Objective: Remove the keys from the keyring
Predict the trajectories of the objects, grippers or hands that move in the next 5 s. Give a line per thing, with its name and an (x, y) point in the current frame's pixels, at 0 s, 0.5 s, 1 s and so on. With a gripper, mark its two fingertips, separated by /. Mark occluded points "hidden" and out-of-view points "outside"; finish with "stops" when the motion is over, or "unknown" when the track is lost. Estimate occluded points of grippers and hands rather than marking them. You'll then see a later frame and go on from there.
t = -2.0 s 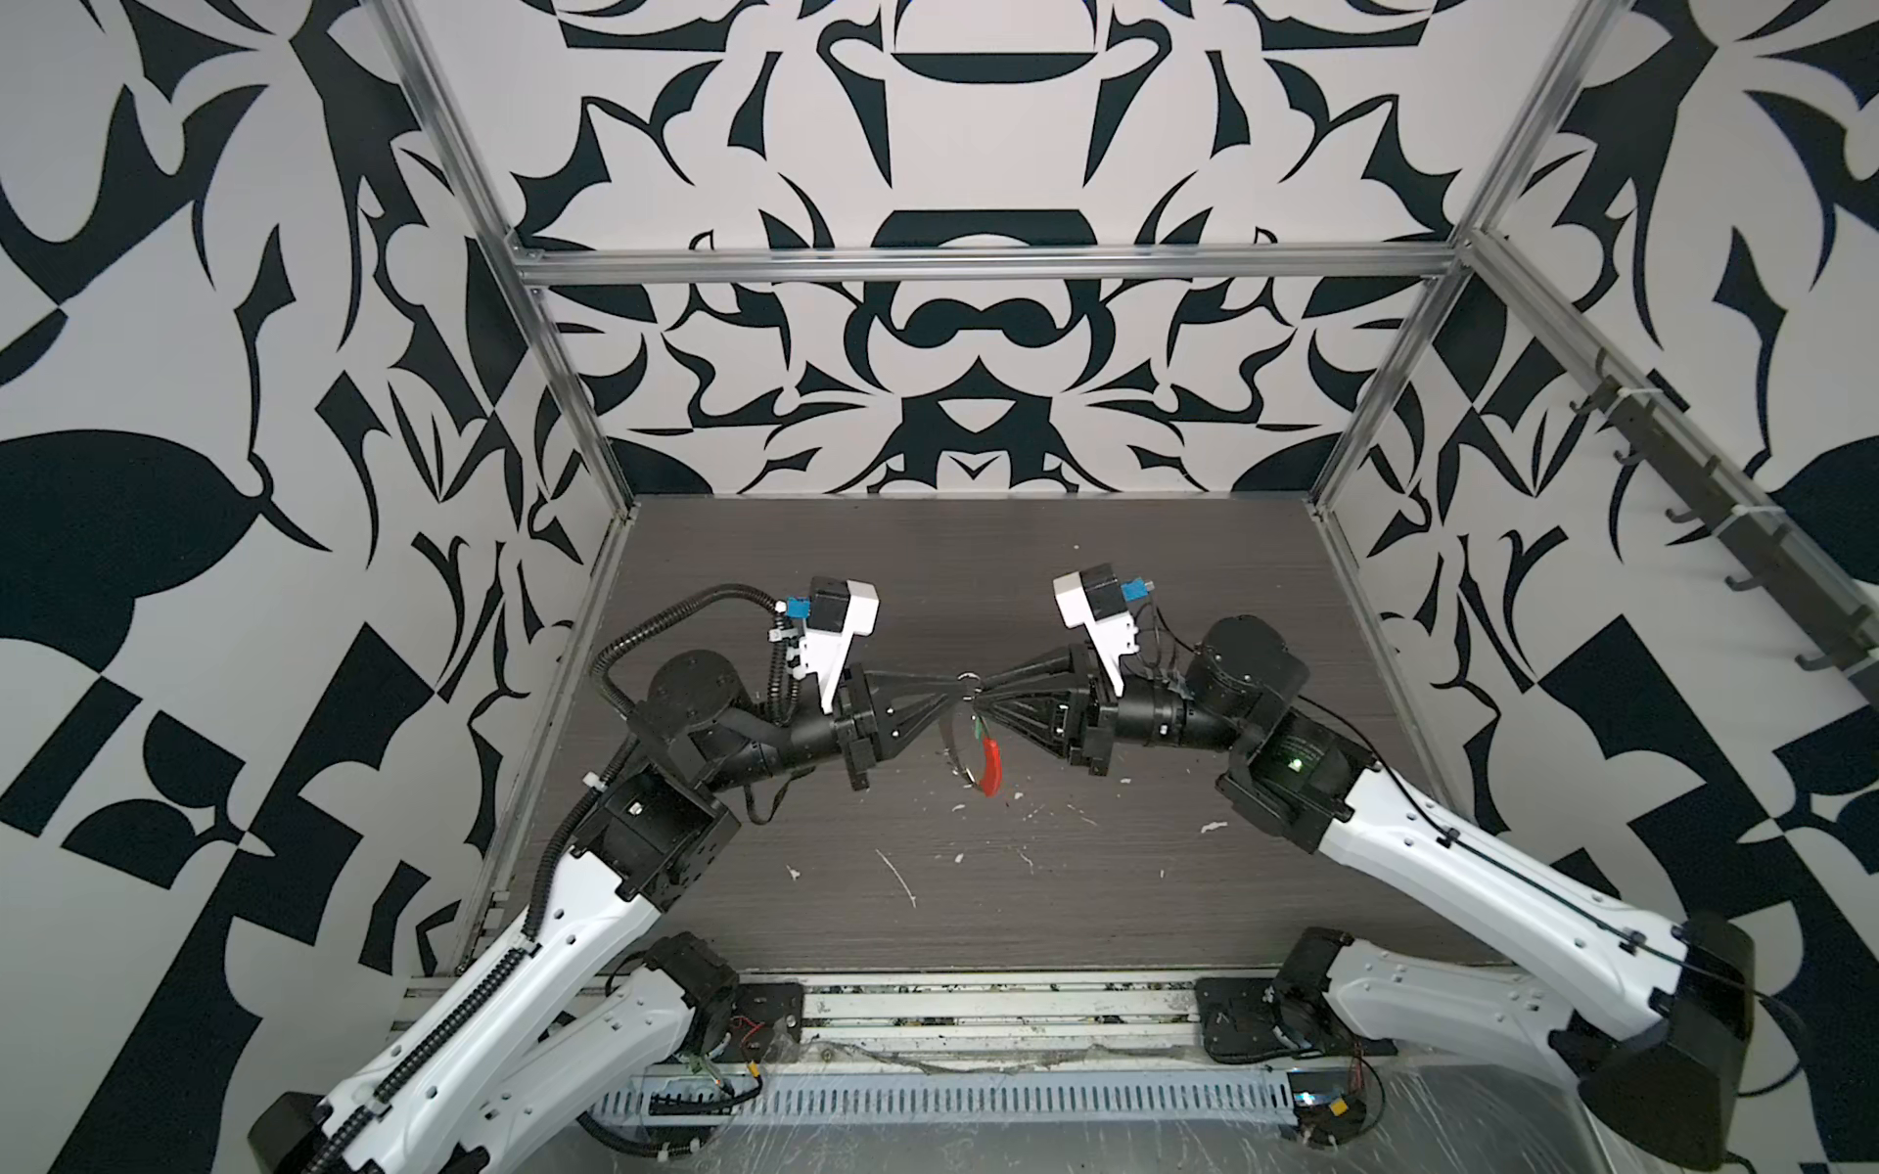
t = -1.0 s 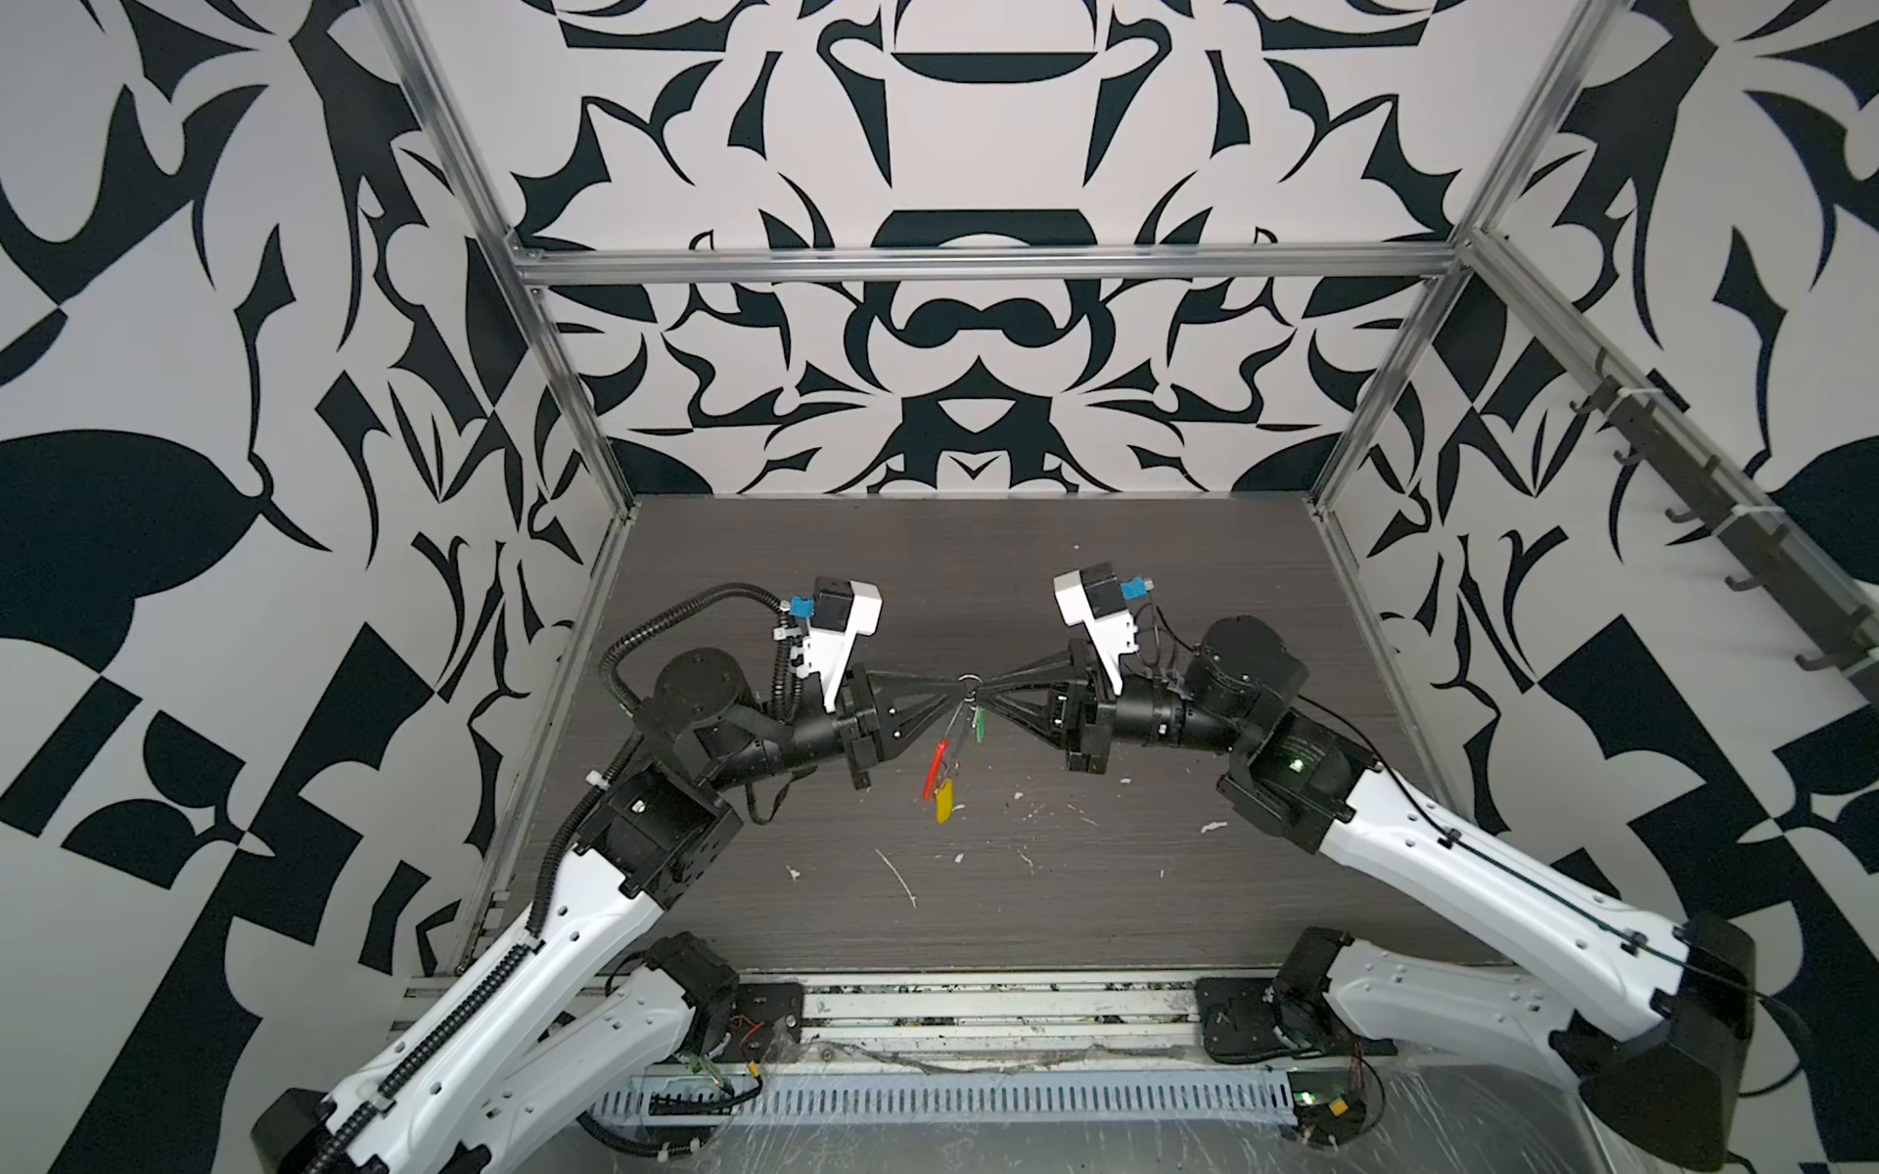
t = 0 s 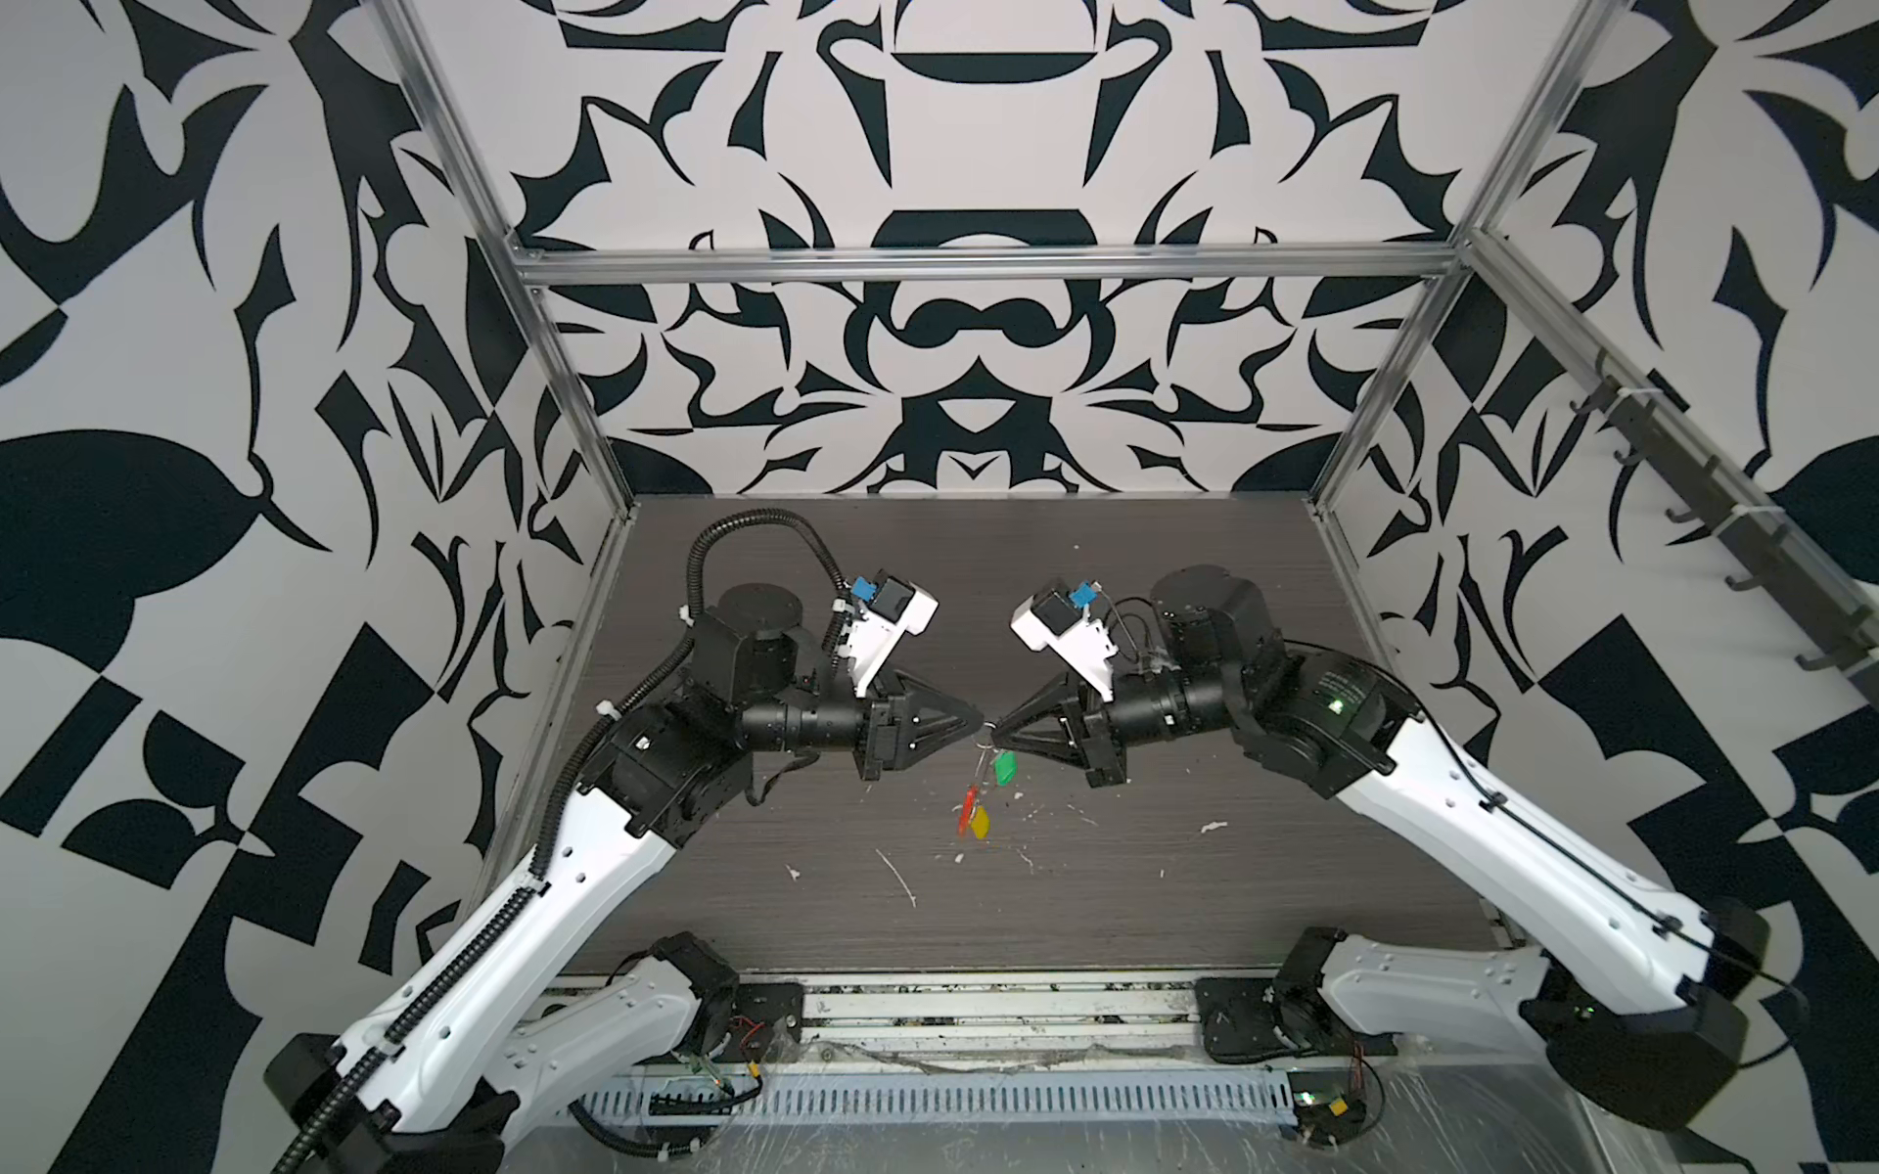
key with yellow tag: (981, 819) (979, 827) (979, 831) (983, 819) (982, 818) (977, 816) (972, 814) (969, 819) (969, 834) (980, 820) (957, 754)

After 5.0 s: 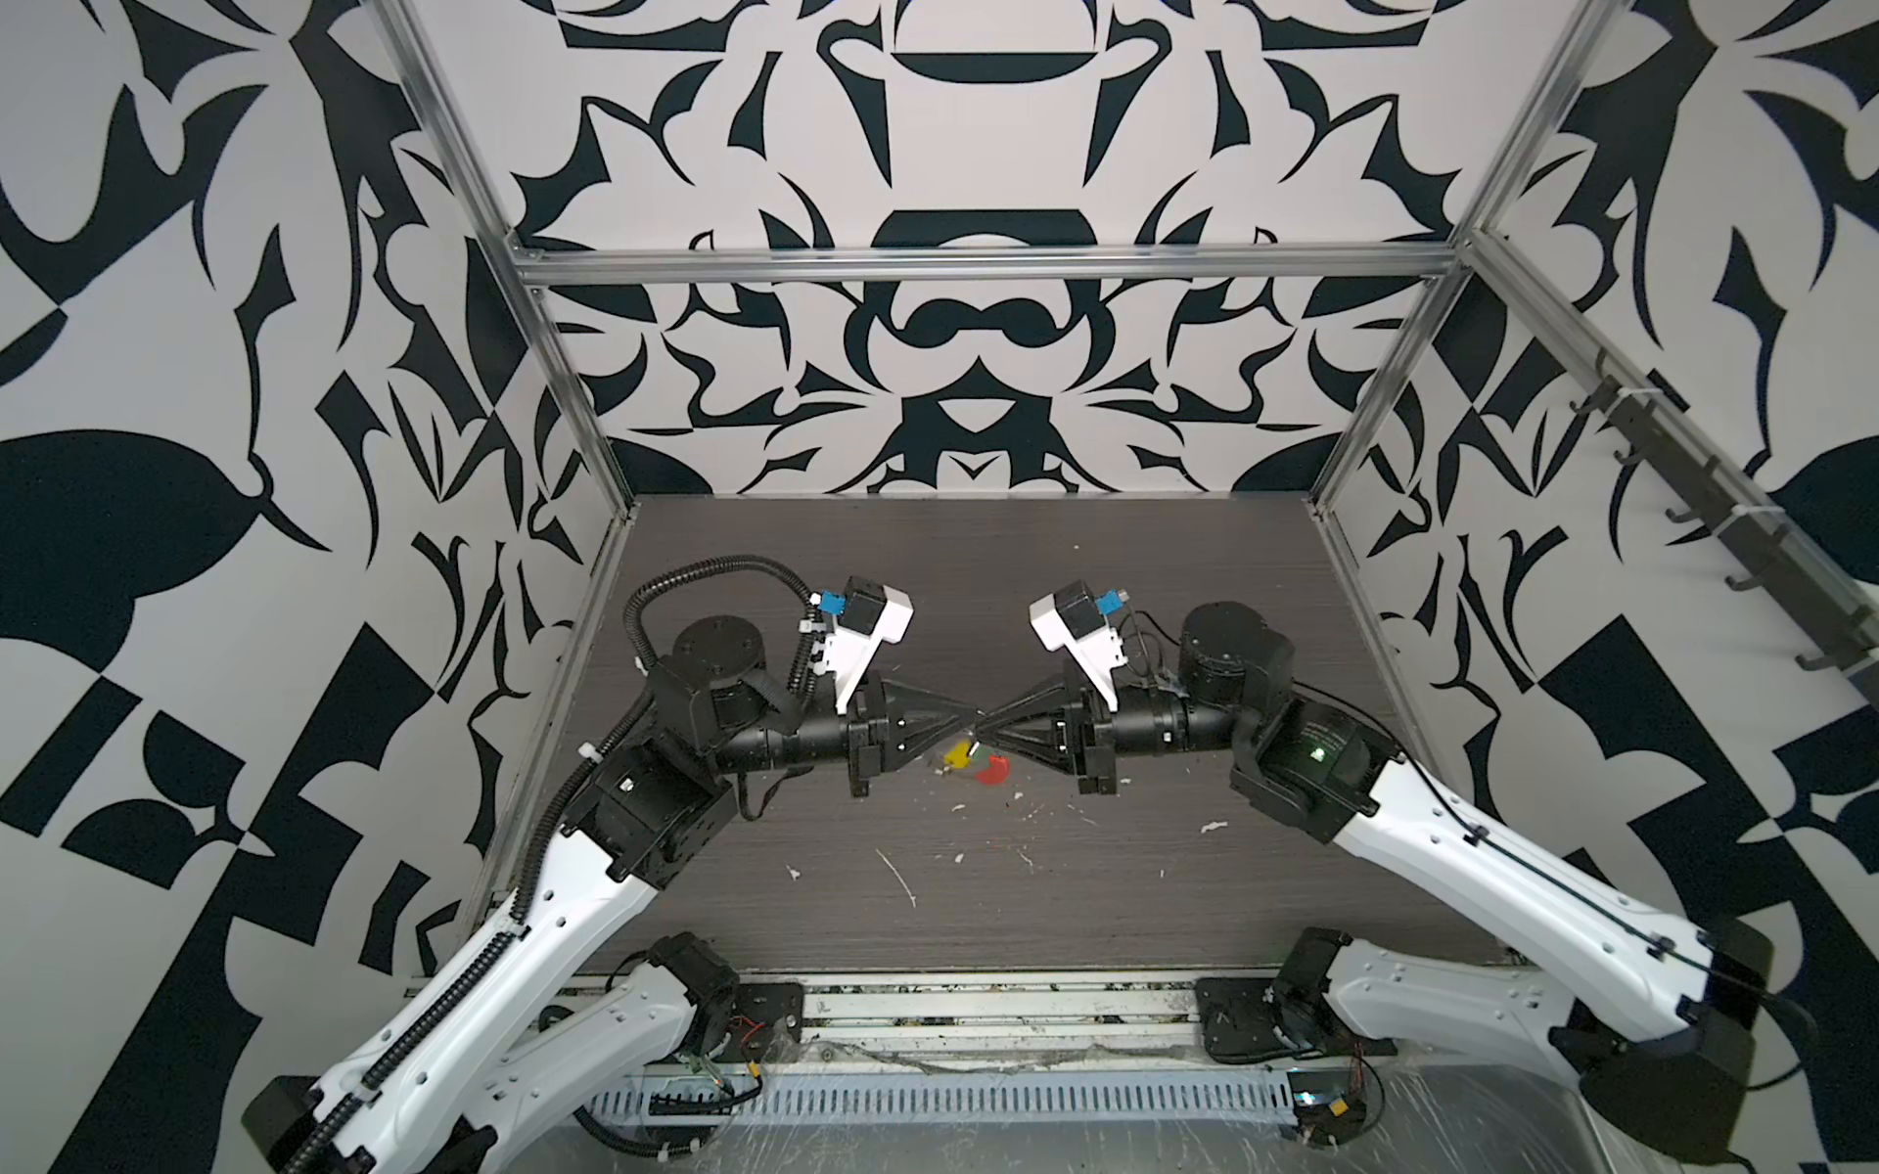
large metal keyring with red grip: (978, 751) (999, 747) (1007, 747) (1003, 750) (993, 758) (971, 775) stops
key with yellow tag: (957, 754) (986, 758) (998, 760) (997, 762) (986, 777) (959, 816) (952, 843) (955, 839) (973, 810) (989, 816) (972, 836)
robot's right gripper: (977, 734)/(977, 730) (996, 718)/(997, 716) (996, 722)/(997, 720) (994, 726)/(996, 724) (992, 727)/(993, 726) (991, 727)/(992, 726) (1016, 723)/(1031, 697) (1005, 746)/(1015, 716) (991, 751)/(996, 726) (994, 731)/(998, 710) (985, 733)/(987, 715)

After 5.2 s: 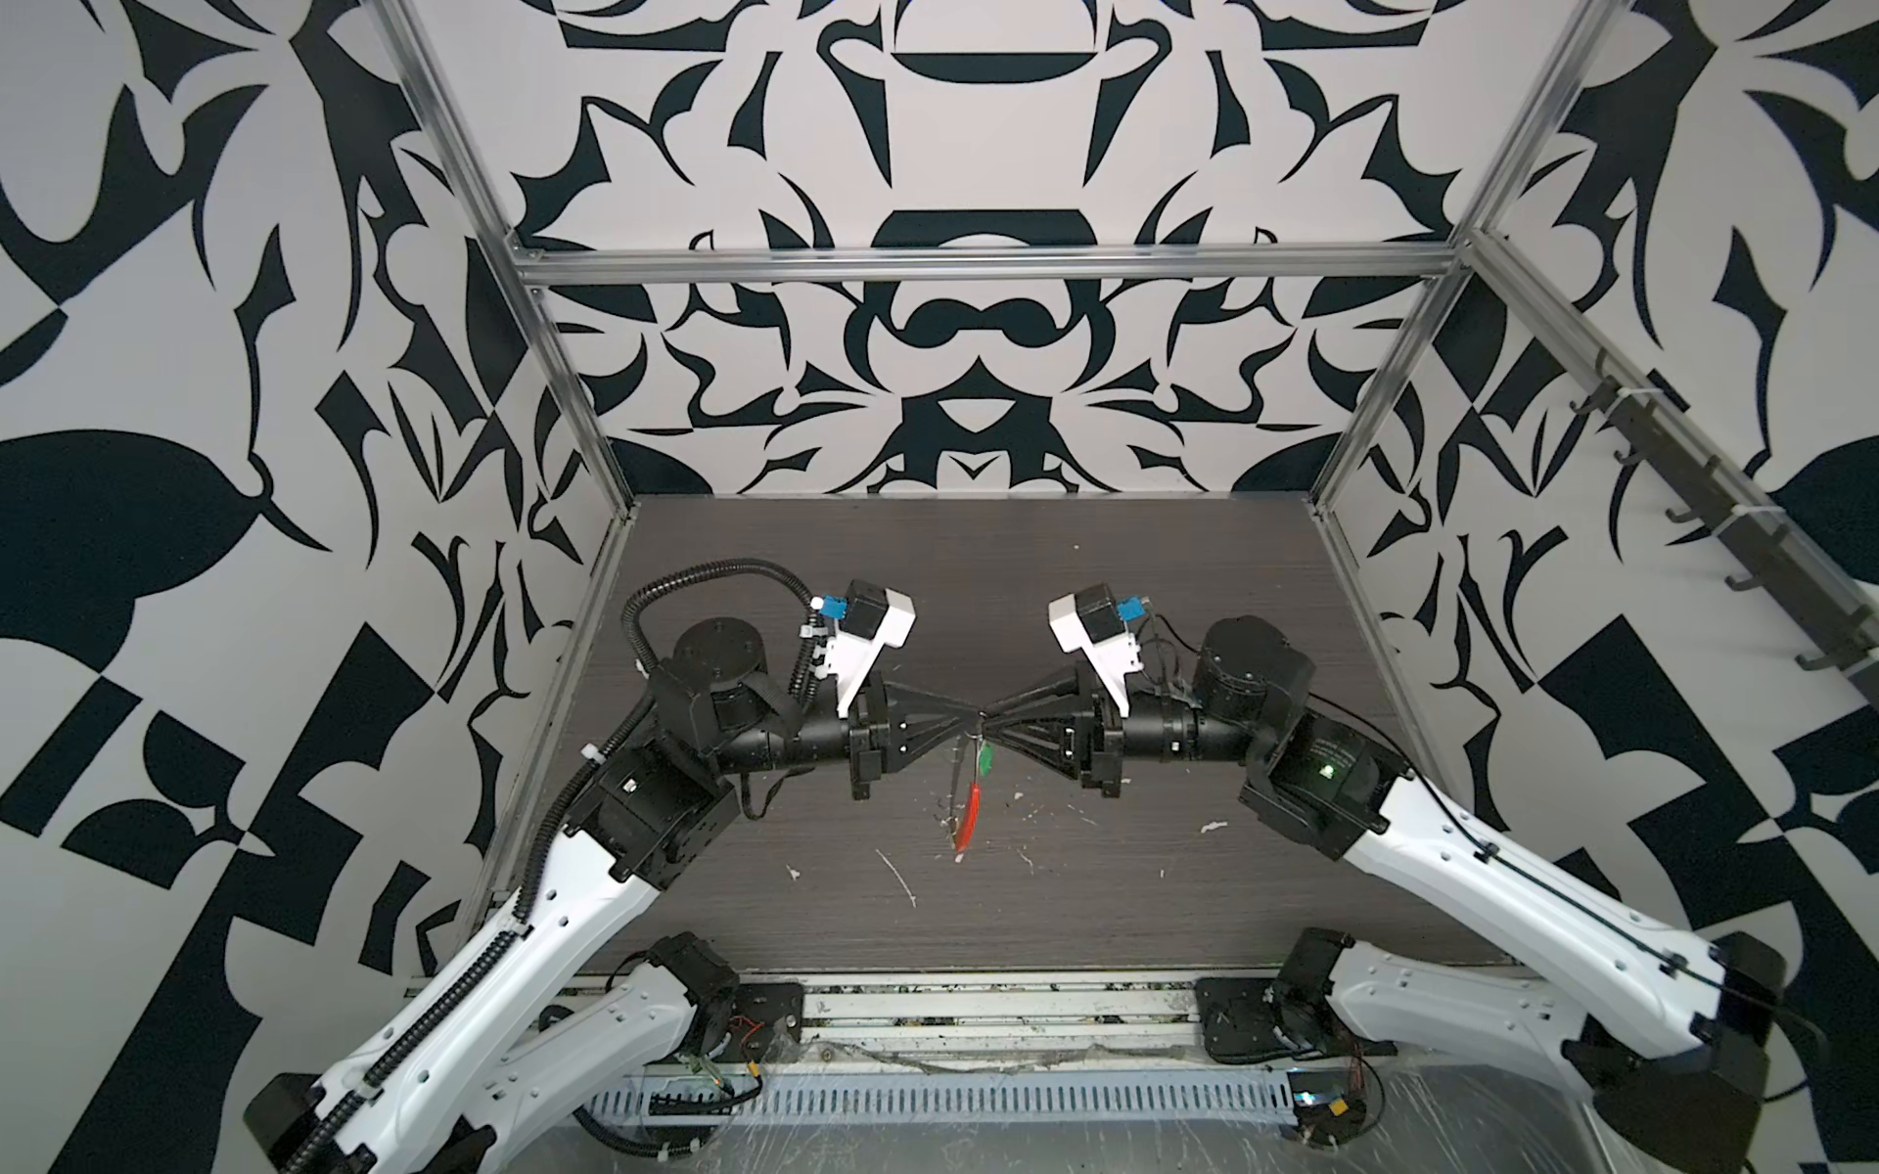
key with yellow tag: (957, 848) (969, 839) (998, 804) (986, 807) (981, 822) (991, 801) (997, 813) (1010, 842) (991, 836) (970, 825) (963, 824)

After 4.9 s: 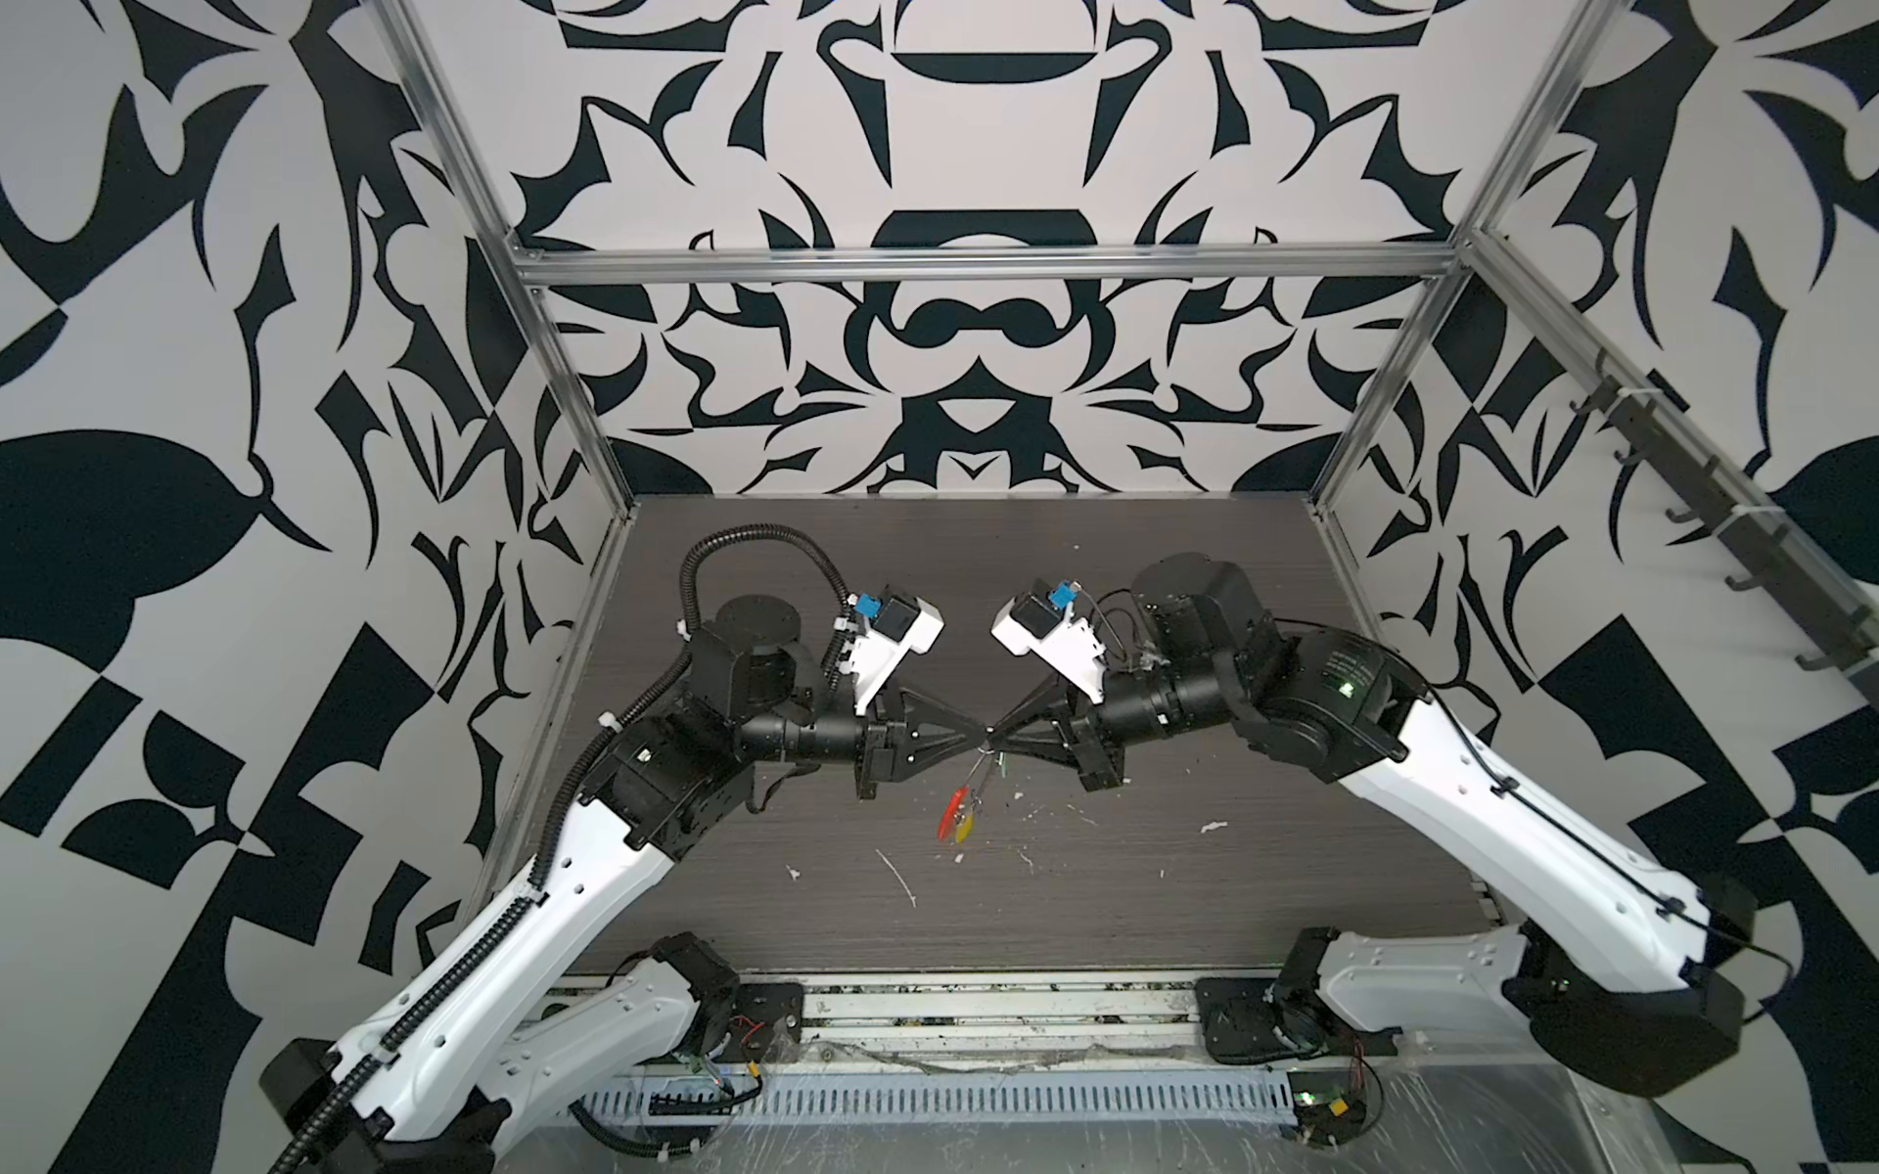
large metal keyring with red grip: (966, 792) (971, 781) (977, 769) (970, 770) (974, 773) (981, 766) (943, 744) (939, 759) (943, 748) (915, 753) (909, 730)
key with green tag: (998, 760) (992, 754) (985, 747) (983, 744) (982, 744) (983, 741) (989, 745) (973, 737) (1016, 748) (1067, 776) (1068, 791)
key with yellow tag: (963, 828) (968, 815) (974, 804) (964, 811) (971, 814) (988, 807) (941, 774) (931, 813) (957, 807) (920, 823) (918, 757)
robot's left gripper: (984, 733)/(985, 736) (979, 724)/(979, 724) (973, 714)/(974, 715) (973, 709)/(973, 710) (969, 700)/(969, 701) (969, 700)/(969, 700) (962, 689)/(962, 689) (958, 678)/(958, 679) (926, 679)/(926, 679) (901, 688)/(902, 688) (901, 691)/(902, 691)
robot's right gripper: (990, 743)/(990, 742) (994, 738)/(1001, 711) (1007, 755)/(1014, 722) (1011, 728)/(1023, 695) (985, 755)/(999, 717) (975, 733)/(986, 707) (968, 726)/(969, 723) (939, 732)/(940, 729) (1001, 732)/(1002, 729) (1067, 736)/(1069, 735) (1061, 775)/(1063, 775)

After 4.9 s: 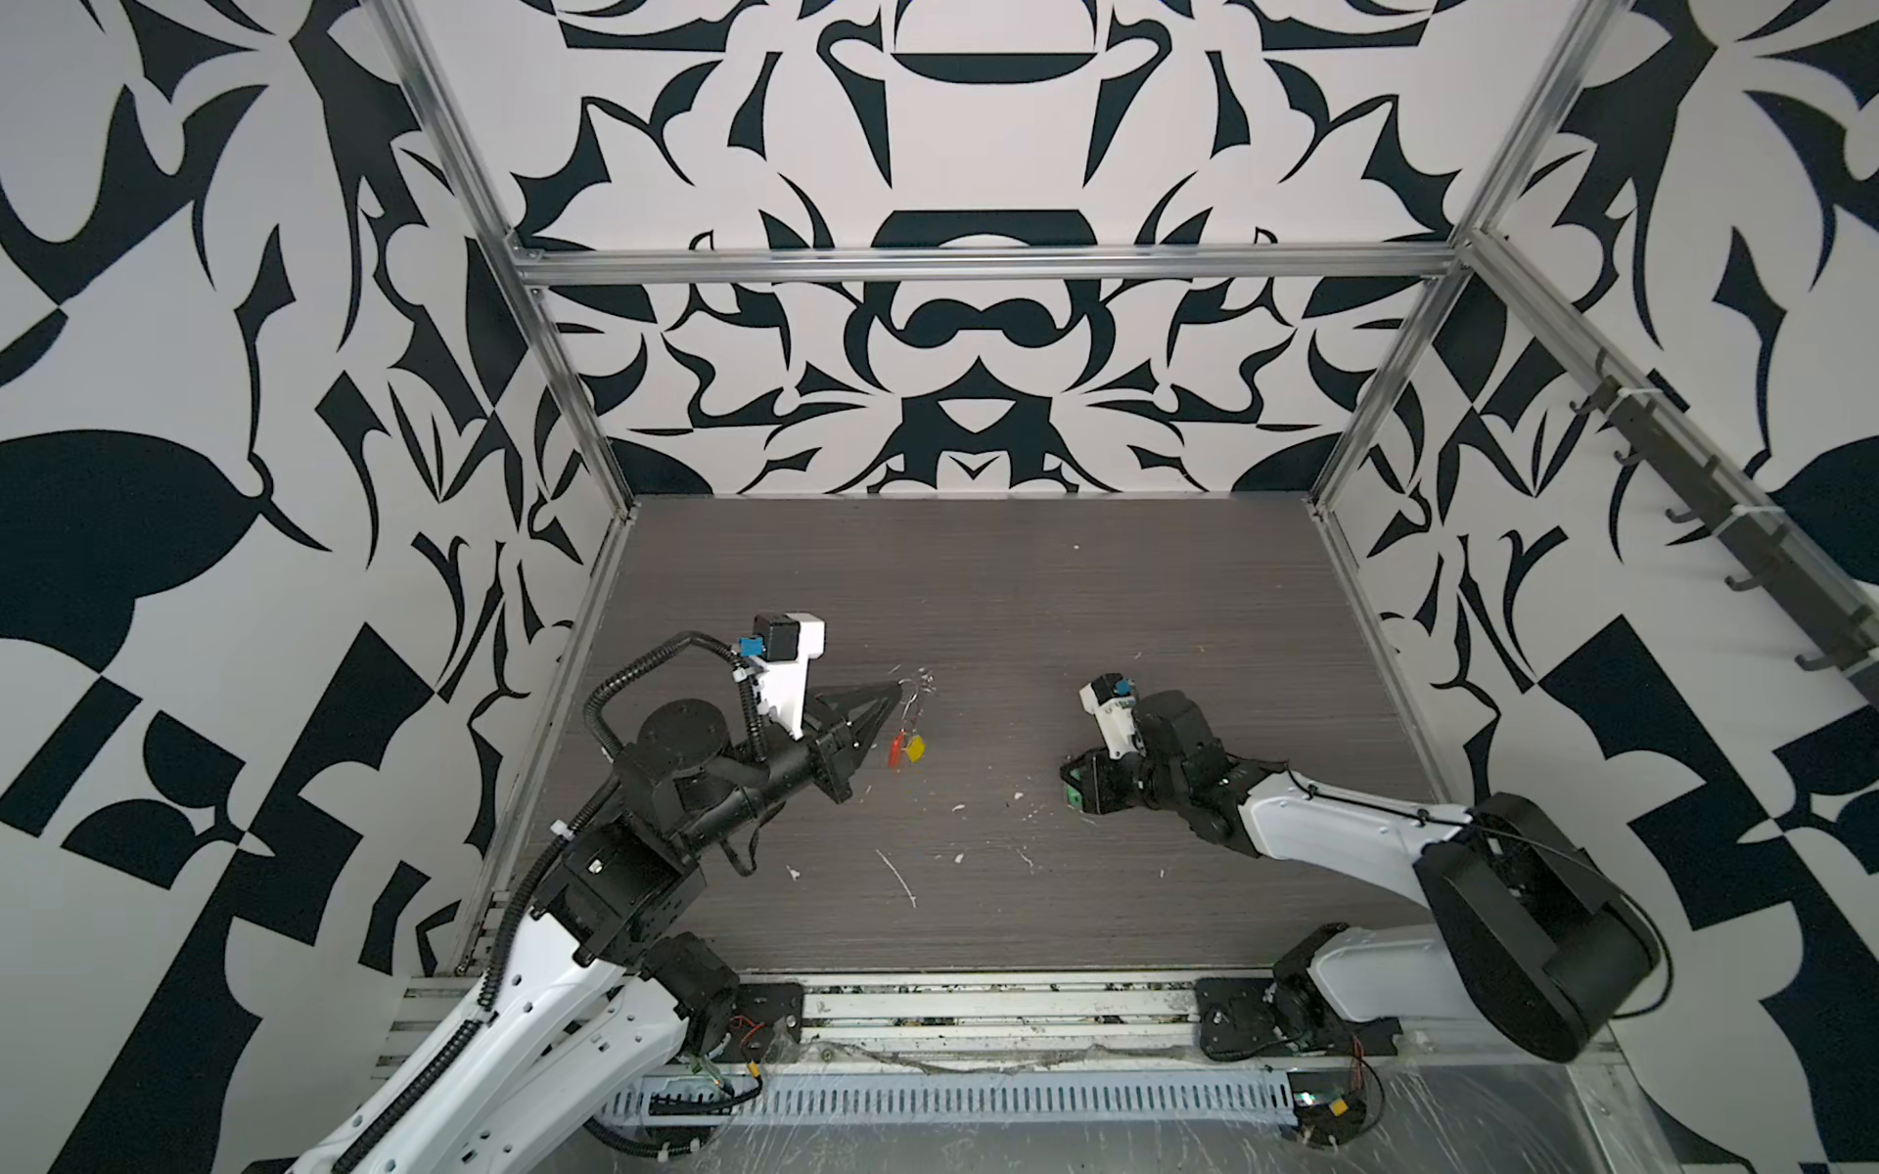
large metal keyring with red grip: (907, 725) (916, 751) (919, 754) (919, 738) (915, 717) (922, 712) (931, 705) (936, 700) (951, 680) (968, 664) (957, 677)
key with yellow tag: (916, 745) (925, 801) (934, 810) (929, 796) (921, 749) (932, 738) (940, 735) stops
robot's left gripper: (901, 690)/(901, 690) (900, 690)/(901, 691) (901, 690)/(901, 690) (903, 669)/(903, 670) (906, 668)/(907, 669) (910, 667)/(910, 667) (910, 662)/(911, 662) (914, 661)/(914, 662) (882, 667)/(915, 678) (899, 683)/(936, 698) (932, 696)/(947, 703)
robot's right gripper: (1063, 773)/(1065, 773) (1048, 764)/(1071, 763) (1053, 742)/(1109, 740) (1000, 765)/(1033, 722) (937, 769)/(972, 709) (922, 776)/(957, 713) (904, 766)/(941, 701) (922, 716)/(929, 707) (976, 658)/(979, 656) (986, 674)/(987, 673) (986, 688)/(987, 687)

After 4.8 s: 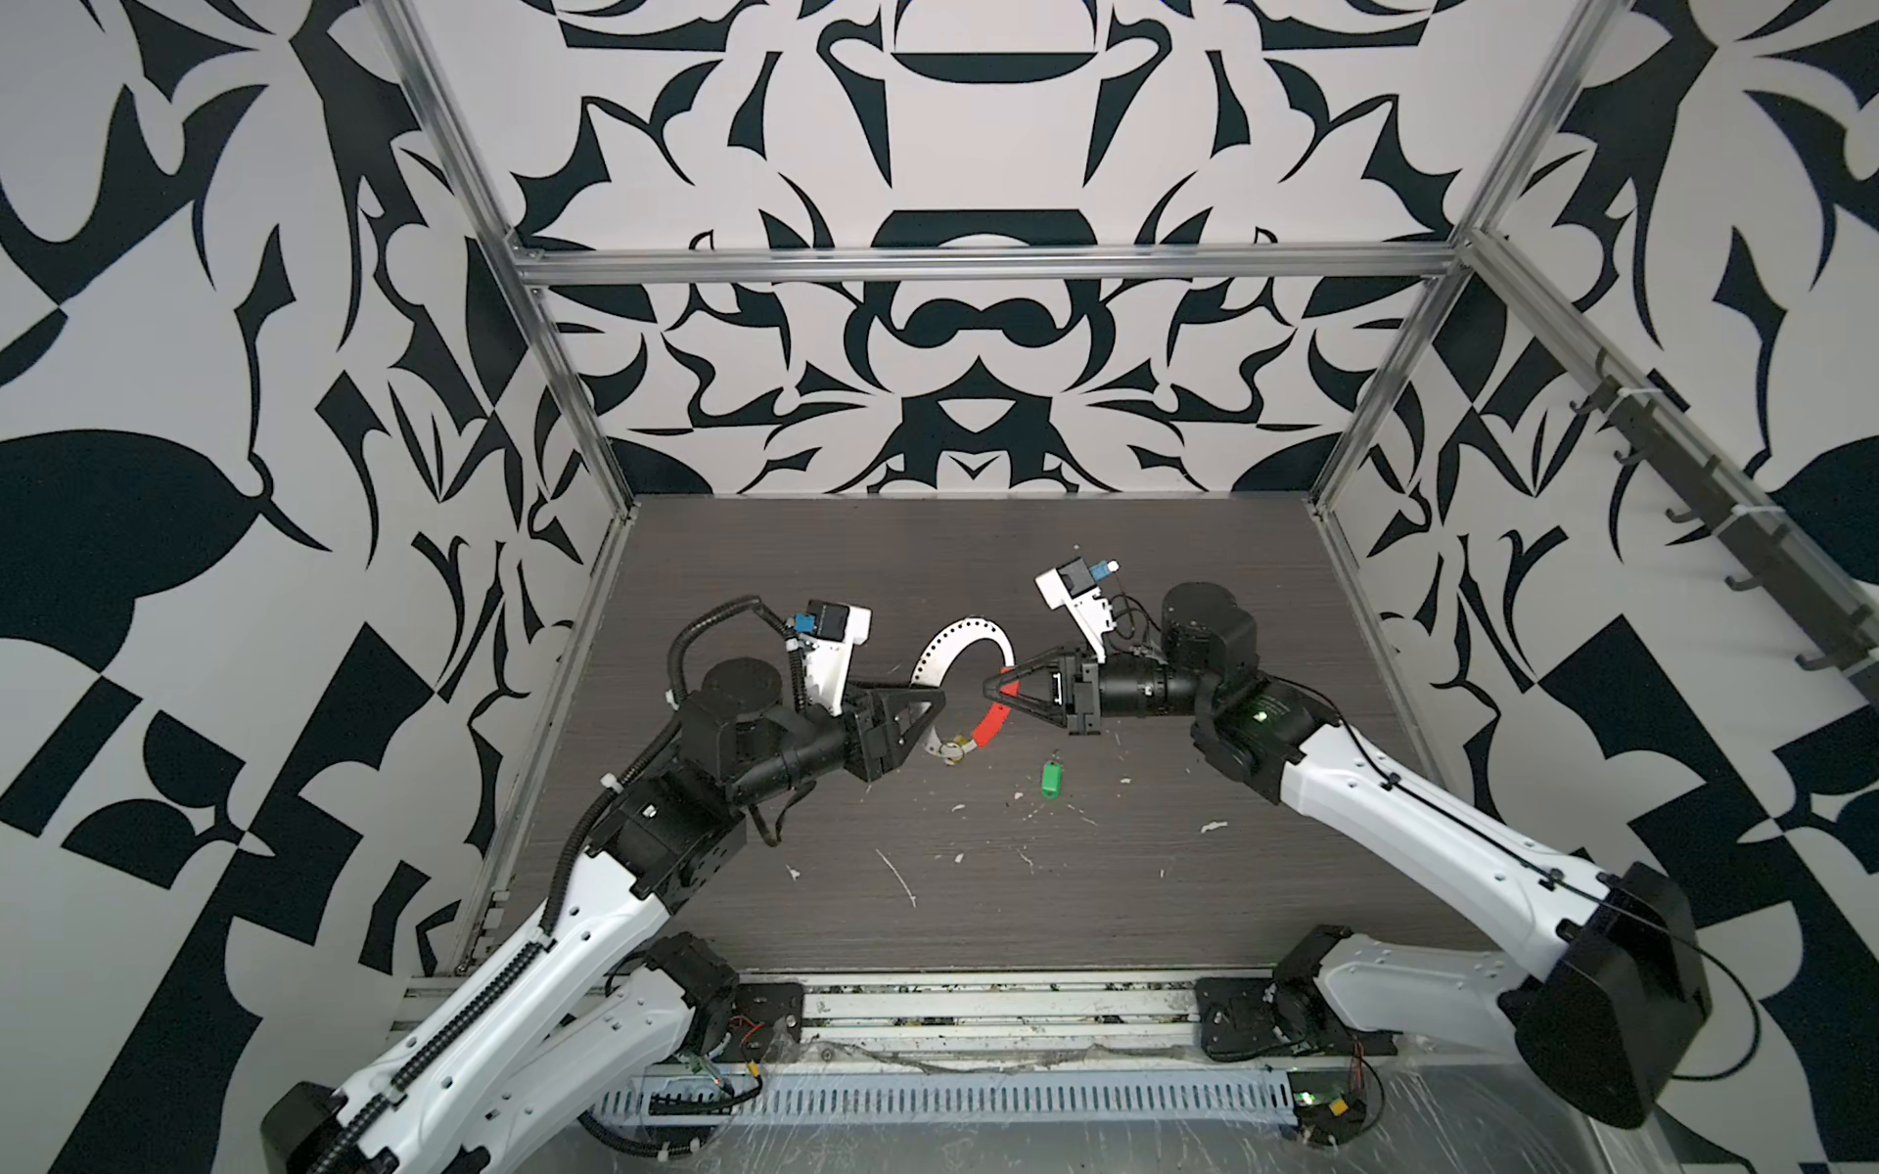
large metal keyring with red grip: (963, 687) (947, 662) (931, 638) (923, 642) (929, 671) (948, 698) (977, 688) (1000, 659) (982, 640) (975, 630) (963, 637)
key with yellow tag: (954, 748) (943, 725) (932, 702) (930, 710) (938, 736) hidden hidden (1041, 675) (1023, 660) (1026, 646) (1004, 637)
robot's left gripper: (919, 688)/(944, 699) (939, 697)/(946, 699) (910, 648)/(915, 647) (922, 655)/(927, 652) (914, 686)/(918, 683) (926, 698)/(929, 694) (894, 679)/(916, 649) (894, 681)/(917, 664) (926, 643)/(938, 635) (932, 636)/(933, 636) (917, 634)/(918, 634)
robot's right gripper: (986, 688)/(986, 687) (987, 689)/(988, 688) (1007, 686)/(1025, 675) (972, 749)/(997, 710) (956, 743)/(980, 696) (950, 728)/(967, 694) (963, 724)/(966, 719) (1012, 674)/(1014, 672) (996, 655)/(998, 654) (995, 649)/(997, 649) (1042, 706)/(1053, 693)

